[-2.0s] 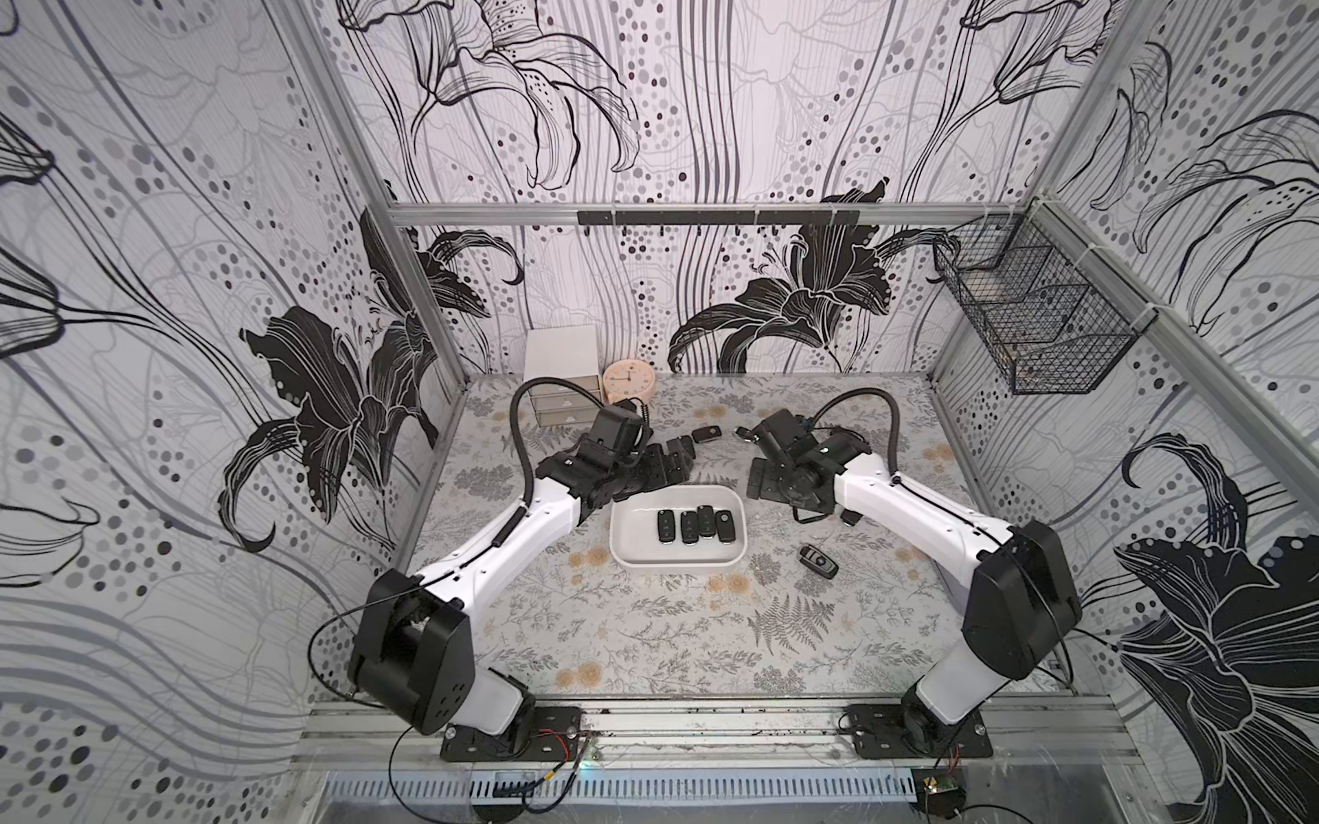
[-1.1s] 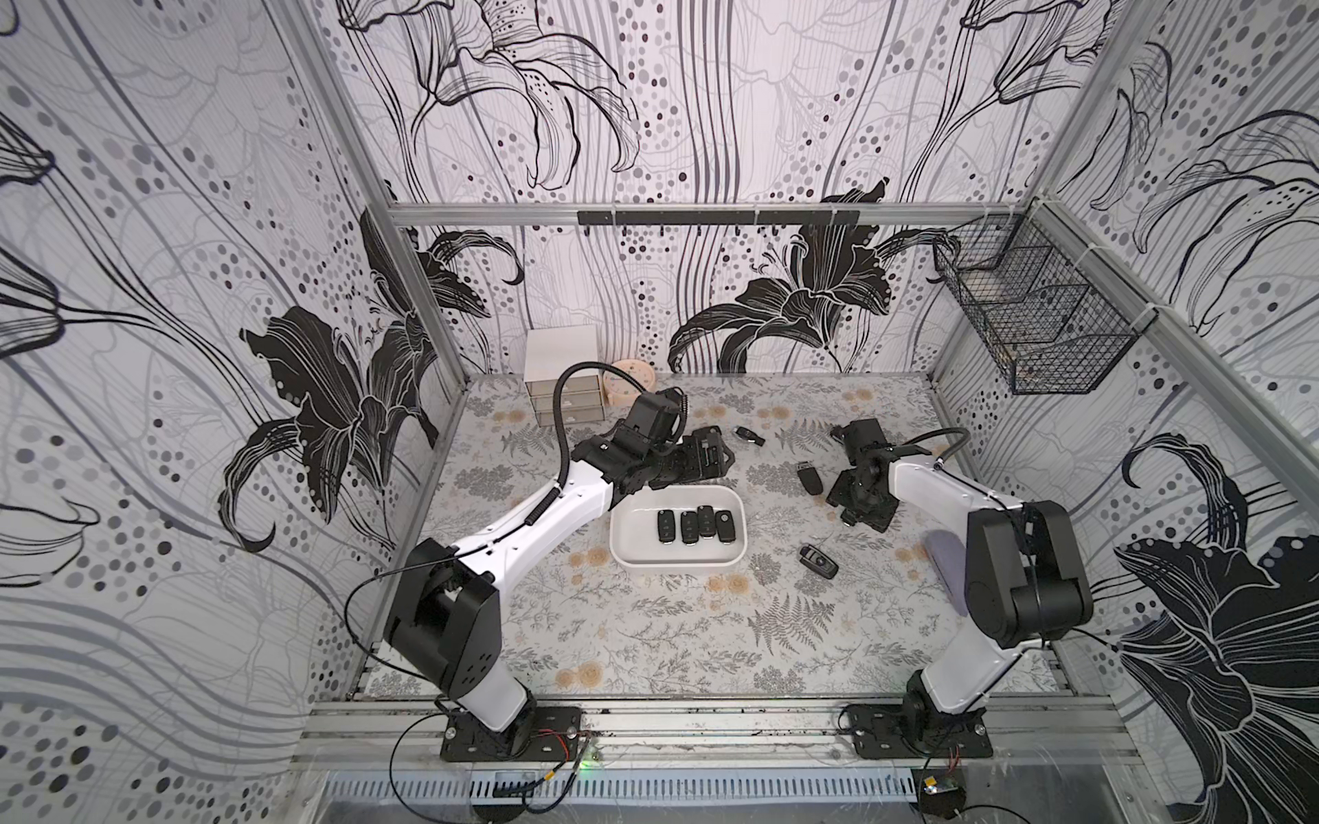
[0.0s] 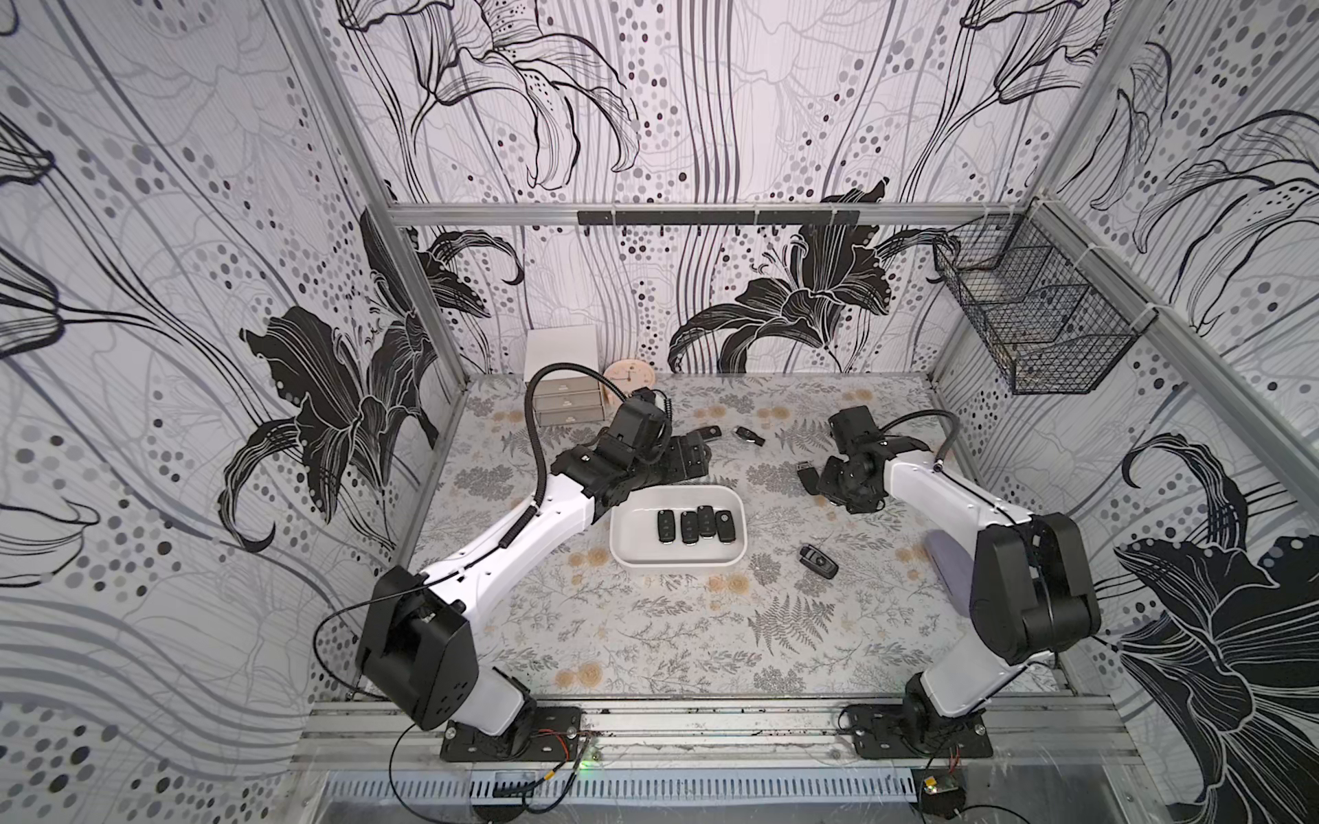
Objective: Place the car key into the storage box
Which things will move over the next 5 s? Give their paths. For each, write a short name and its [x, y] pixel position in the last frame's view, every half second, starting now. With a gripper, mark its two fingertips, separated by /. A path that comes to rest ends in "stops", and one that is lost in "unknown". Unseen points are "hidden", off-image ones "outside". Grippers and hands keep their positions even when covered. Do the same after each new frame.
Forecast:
left gripper: [699, 435]/[705, 472] [647, 441]/[657, 476] [627, 453]/[638, 488] [611, 463]/[623, 498] [606, 467]/[618, 502] [602, 471]/[614, 506] [605, 466]/[618, 501] [628, 435]/[636, 470] [643, 418]/[647, 447] stops
right gripper: [831, 501]/[822, 480] [750, 480]/[750, 459] [685, 506]/[684, 484] [637, 527]/[635, 504] [636, 531]/[634, 507] [634, 535]/[632, 509] [632, 521]/[630, 487] [676, 513]/[677, 476] [712, 509]/[716, 471] [726, 504]/[731, 467] [736, 501]/[741, 463]

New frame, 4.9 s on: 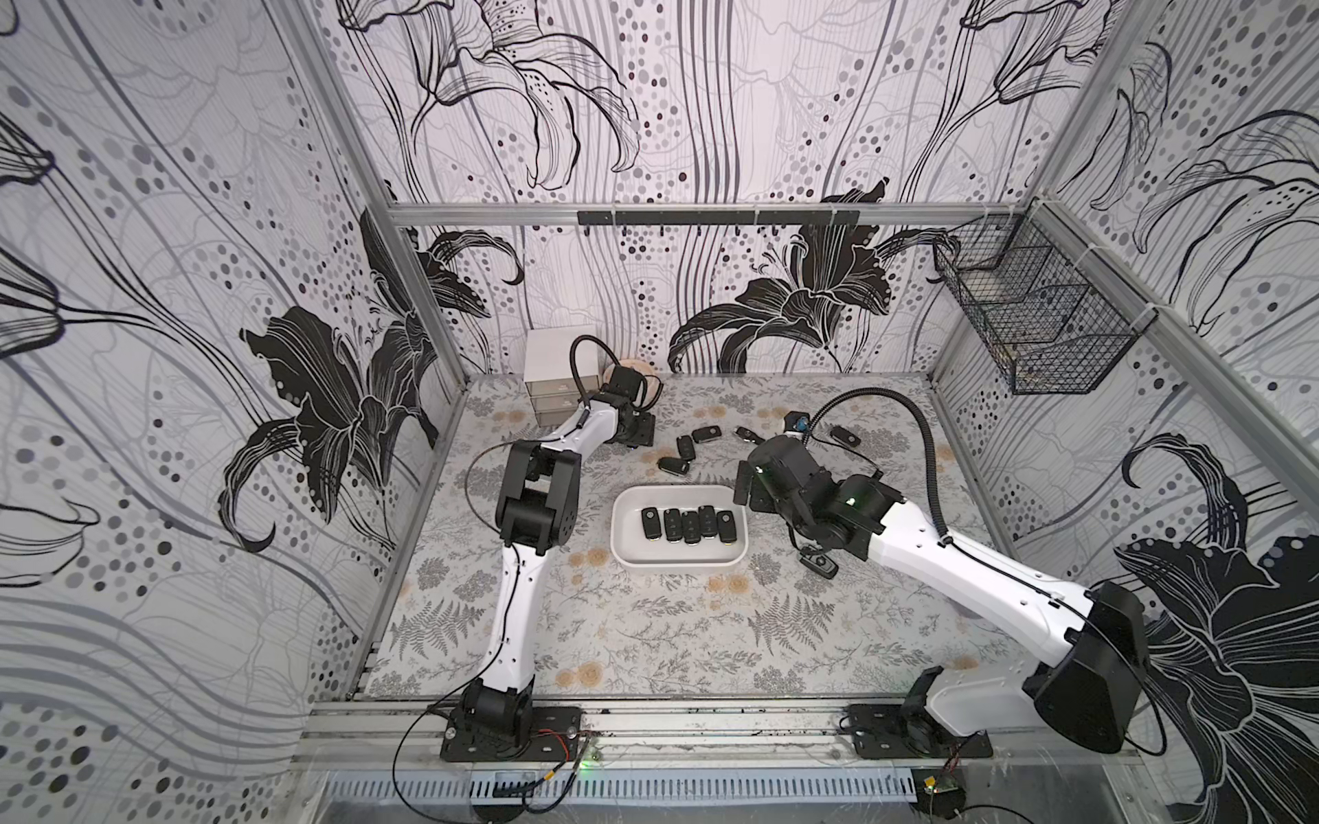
left gripper: [651, 418]/[649, 445] [647, 426]/[641, 445] [631, 426]/[627, 445] [636, 473]/[626, 488] [641, 520]/[624, 531] [643, 521]/[628, 532] [646, 520]/[625, 529] [646, 528]/[620, 534] [645, 540]/[616, 544] [647, 532]/[623, 536] [655, 520]/[634, 526]
right gripper: [736, 501]/[742, 463] [736, 501]/[740, 463] [723, 503]/[725, 466] [715, 505]/[718, 469] [707, 507]/[712, 472] [708, 511]/[714, 475] [709, 513]/[715, 476] [709, 513]/[715, 476] [709, 513]/[715, 476] [711, 514]/[716, 477] [721, 516]/[723, 479]

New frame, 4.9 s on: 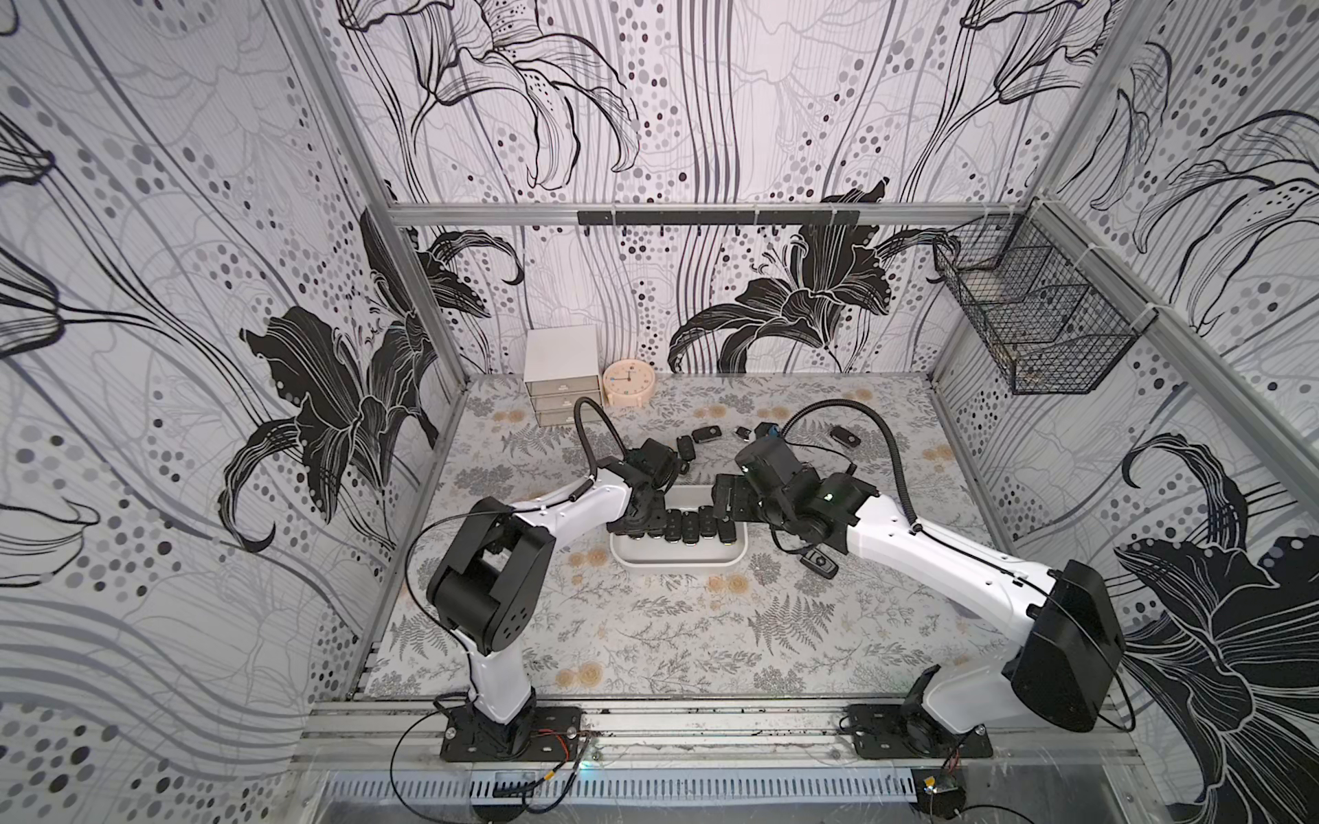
black and silver car key: [818, 560] [818, 560] [818, 560] [816, 561] [810, 564] [803, 552] [758, 517] [726, 531] [712, 545] stops
left gripper: [651, 527]/[627, 529] [682, 472]/[680, 505] [690, 463]/[692, 498] [697, 457]/[701, 492] [697, 457]/[701, 492] [694, 456]/[699, 490] [653, 440]/[663, 474] [636, 441]/[648, 477] stops
right gripper: [715, 515]/[717, 478] [758, 521]/[761, 484] [773, 543]/[775, 507] [784, 562]/[785, 526] [789, 571]/[788, 535] [793, 562]/[788, 529] [755, 532]/[745, 499] [728, 545]/[710, 519] [716, 557]/[694, 537] [719, 565]/[698, 544] [717, 556]/[695, 530]

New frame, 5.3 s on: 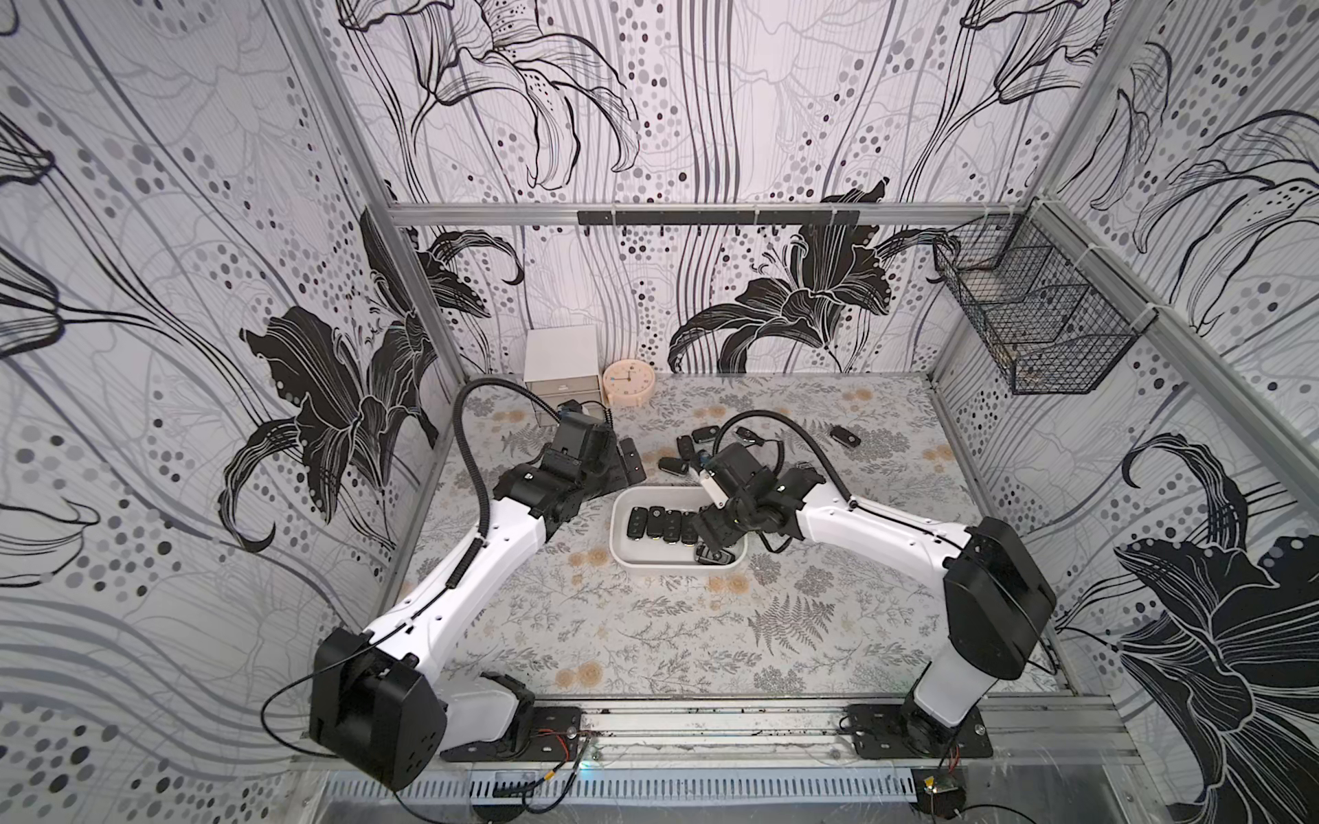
black car key: [674, 466] [674, 466] [674, 466] [674, 466] [674, 466] [674, 466] [674, 466] [659, 461] [643, 457] [641, 451] hidden
left gripper: [633, 443]/[643, 480] [657, 431]/[666, 467] [677, 422]/[685, 457] [679, 420]/[686, 455] [681, 422]/[686, 455] [688, 430]/[689, 463] [695, 439]/[692, 472] [678, 441]/[674, 472] [662, 439]/[657, 470] [666, 429]/[659, 457] [657, 439]/[649, 461]
right gripper: [715, 548]/[695, 517] [721, 515]/[709, 482] [725, 487]/[722, 452] [728, 480]/[726, 445] [732, 475]/[732, 440] [737, 476]/[736, 440] [740, 478]/[738, 441] stops

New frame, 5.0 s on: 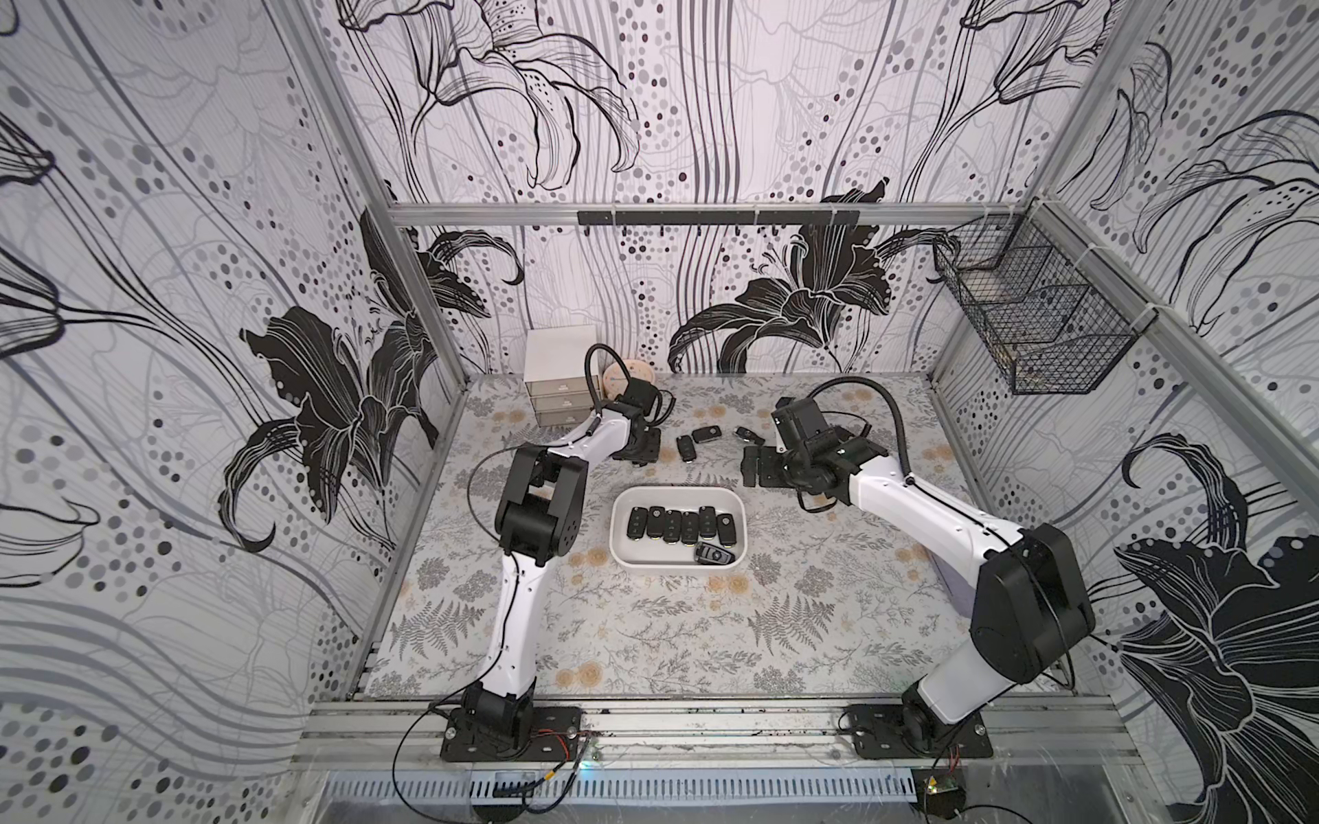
left gripper: [657, 439]/[649, 461] [657, 439]/[649, 461] [659, 443]/[651, 466] [701, 487]/[690, 506] [728, 507]/[711, 521] [733, 504]/[715, 518] [737, 489]/[727, 514] [709, 452]/[709, 484] [687, 439]/[691, 474] stops
right gripper: [744, 486]/[744, 449] [742, 486]/[740, 449] [750, 499]/[752, 463] [771, 518]/[772, 481] [788, 530]/[788, 493] [791, 533]/[791, 494] [790, 530]/[790, 493] [778, 506]/[781, 469] [770, 477]/[774, 443] [783, 475]/[787, 442] [787, 485]/[788, 452]

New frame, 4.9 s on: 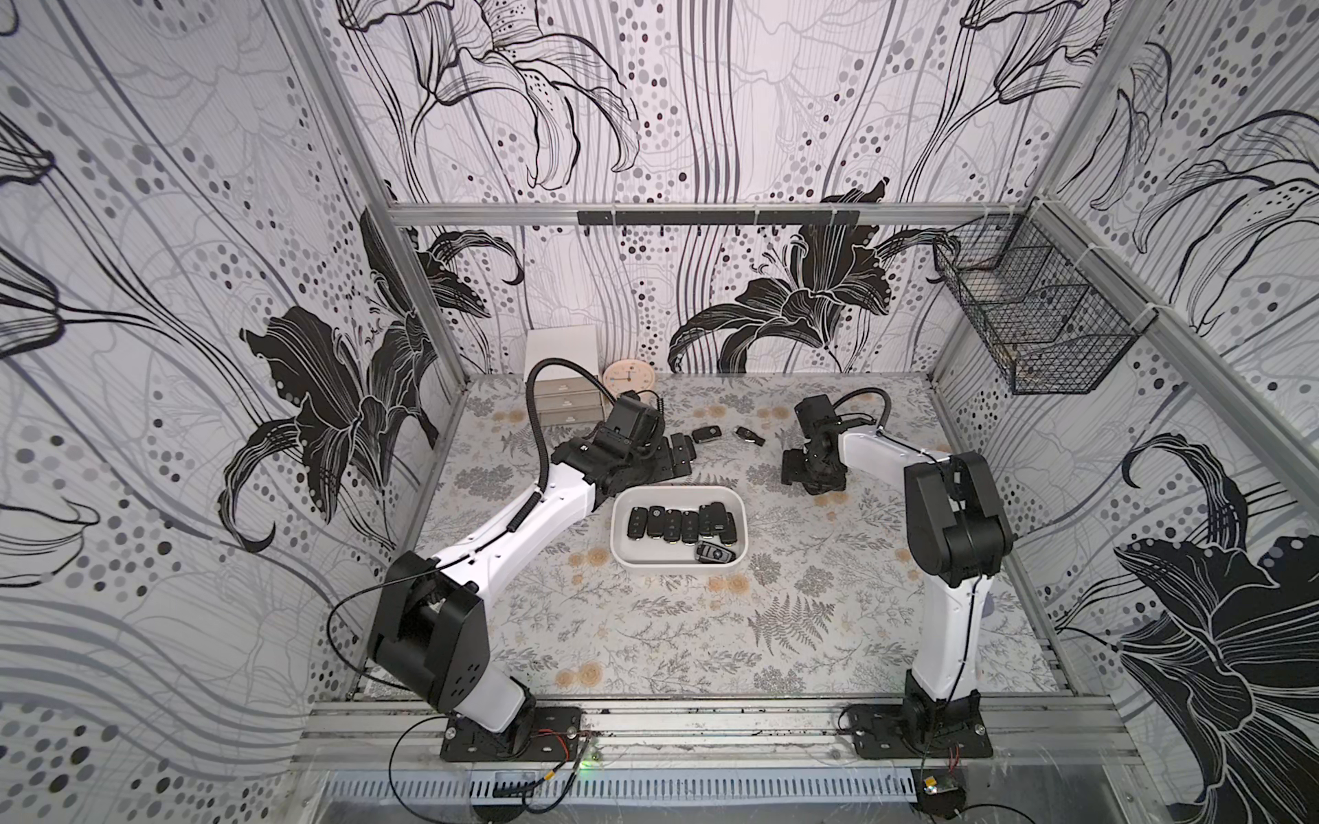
black car key with silver end: [808, 478] [804, 478] hidden hidden hidden [670, 556] stops
left gripper: [684, 441]/[688, 476] [684, 441]/[688, 476] [669, 446]/[676, 482] [651, 452]/[661, 489] [633, 459]/[647, 496] [625, 468]/[640, 505] [624, 470]/[639, 507] [627, 469]/[640, 506] [638, 458]/[650, 494] [654, 444]/[666, 479] [663, 434]/[675, 469]
right gripper: [785, 484]/[787, 451] [796, 488]/[793, 458] [766, 507]/[756, 481] [730, 529]/[713, 506] [693, 551]/[669, 530] [683, 568]/[658, 546] [682, 569]/[655, 547] [686, 552]/[661, 526] [701, 515]/[679, 487] [719, 472]/[709, 442] [725, 447]/[723, 417]

